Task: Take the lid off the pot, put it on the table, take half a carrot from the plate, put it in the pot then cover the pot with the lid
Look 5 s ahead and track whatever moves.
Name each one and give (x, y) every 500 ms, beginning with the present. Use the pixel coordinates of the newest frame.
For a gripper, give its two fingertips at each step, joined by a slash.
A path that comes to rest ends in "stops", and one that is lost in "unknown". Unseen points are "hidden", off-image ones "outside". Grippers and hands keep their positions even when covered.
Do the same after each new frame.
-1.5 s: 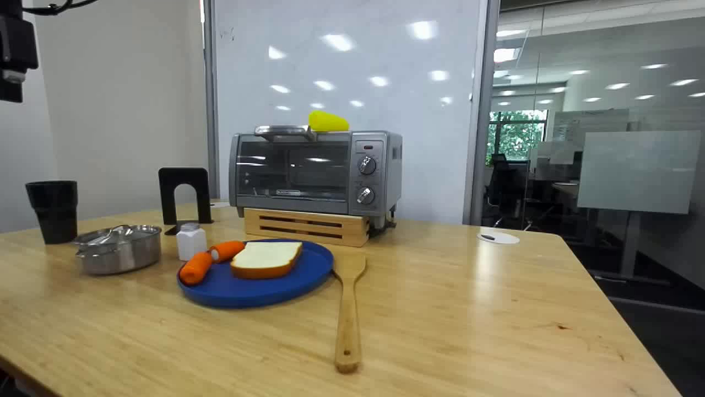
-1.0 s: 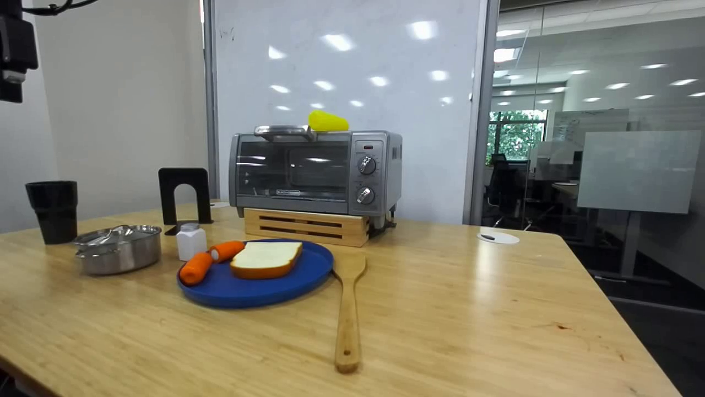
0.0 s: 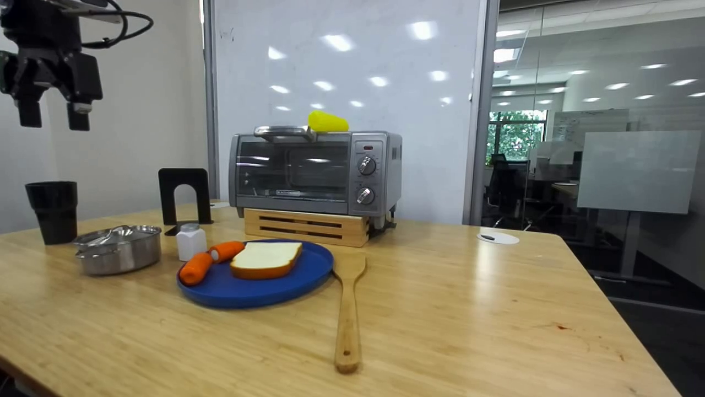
round steel pot lid: (118, 235) (118, 235) (118, 235) (118, 235) (118, 235) (119, 235) (121, 235) (121, 231) (115, 180) (164, 144) (225, 133)
gripper: (82, 130)/(36, 127) (127, 172)/(78, 171) (144, 199)/(95, 200) (146, 213)/(96, 216) (147, 219)/(97, 222) (142, 225)/(108, 227) (130, 226)/(124, 226) (128, 222)/(127, 222) (120, 173)/(118, 173) (169, 130)/(168, 130) (235, 121)/(234, 121)

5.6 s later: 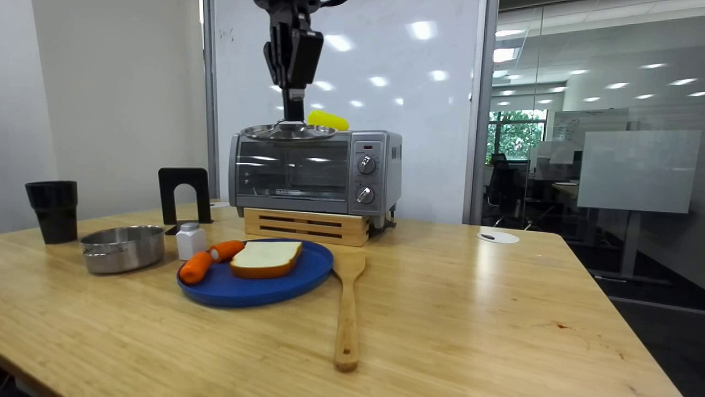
round steel pot lid: (289, 132) (321, 134) (327, 134) (359, 153) (401, 197) (419, 237) (417, 266) (417, 288) (419, 299) stops
gripper: (295, 121)/(295, 121) (328, 125)/(327, 125) (328, 123)/(328, 123) (366, 141)/(365, 141) (412, 188)/(411, 187) (425, 228)/(425, 228) (421, 259)/(421, 258) (422, 277)/(421, 276) (423, 256)/(404, 247) (366, 180)/(339, 174) (272, 199)/(242, 188)

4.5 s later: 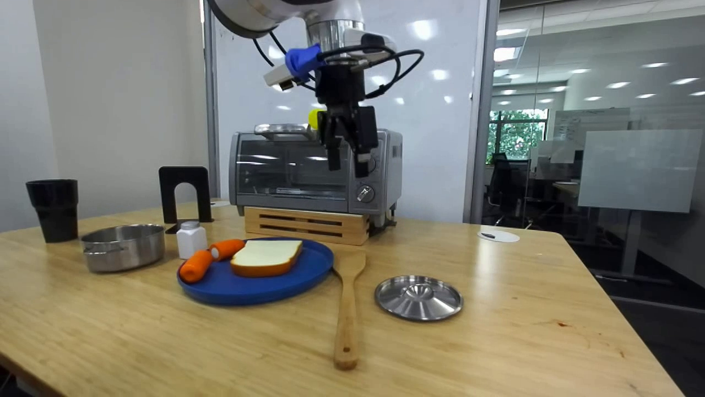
gripper: (360, 179)/(333, 173) (266, 201)/(236, 190) (180, 224)/(132, 208) (167, 224)/(88, 210) (172, 224)/(90, 211) (201, 223)/(120, 213) (222, 235)/(149, 231) (220, 252)/(153, 250) (224, 257)/(161, 257) (223, 260)/(161, 260) (219, 262)/(157, 261)

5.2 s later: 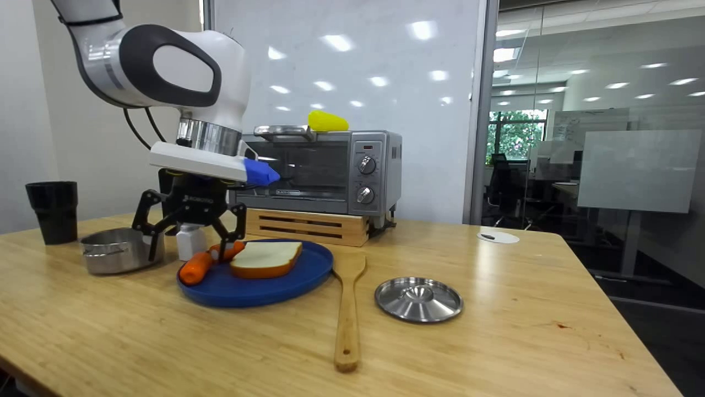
orange carrot half: (196, 268) (196, 268) (193, 267) (191, 266) (192, 250) (187, 216) (169, 196) (144, 198) (136, 205) (136, 207) (132, 210)
gripper: (218, 263)/(157, 261) (219, 266)/(158, 263) (206, 272)/(174, 271) (203, 271)/(179, 271) (205, 261)/(180, 260) (202, 218)/(177, 218) (179, 201)/(155, 202) (154, 203)/(130, 205) (146, 211)/(123, 214) stops

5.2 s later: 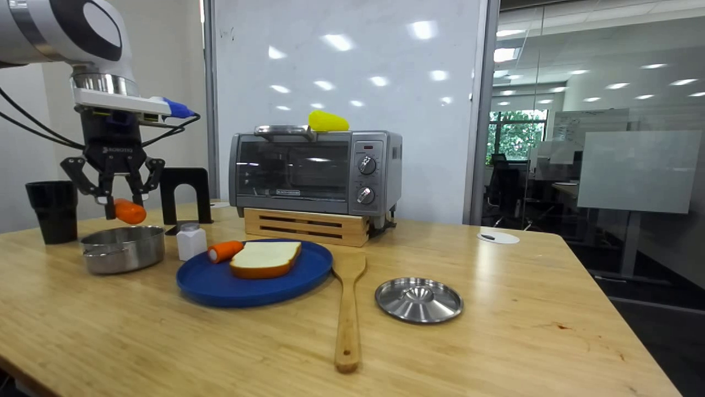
orange carrot half: (129, 212) (126, 226) (124, 235) (123, 242) (121, 249) stops
gripper: (139, 215)/(116, 219) (135, 231)/(113, 235) (139, 235)/(117, 239) (148, 229)/(107, 236) (146, 207)/(109, 214) (156, 175)/(124, 180) (189, 155)/(153, 162) (249, 150)/(209, 158) (328, 152)/(286, 161) (315, 152)/(262, 165) (197, 169)/(145, 183)

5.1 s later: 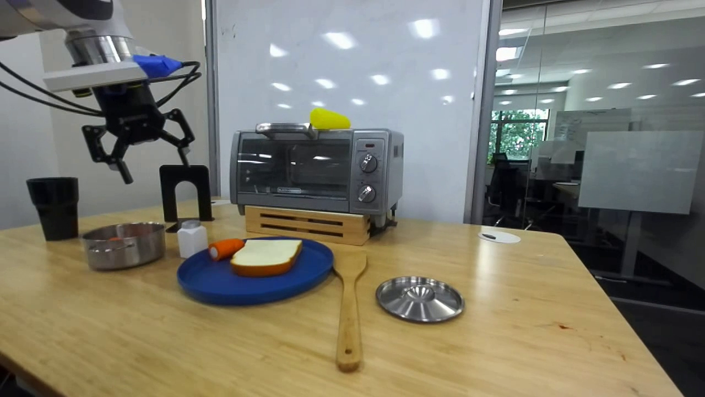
gripper: (184, 171)/(132, 185) (209, 159)/(160, 175) (283, 153)/(232, 169) (296, 151)/(245, 166) (315, 144)/(267, 158) (351, 177)/(309, 179) (408, 200)/(367, 193) (426, 220)/(383, 208) stops

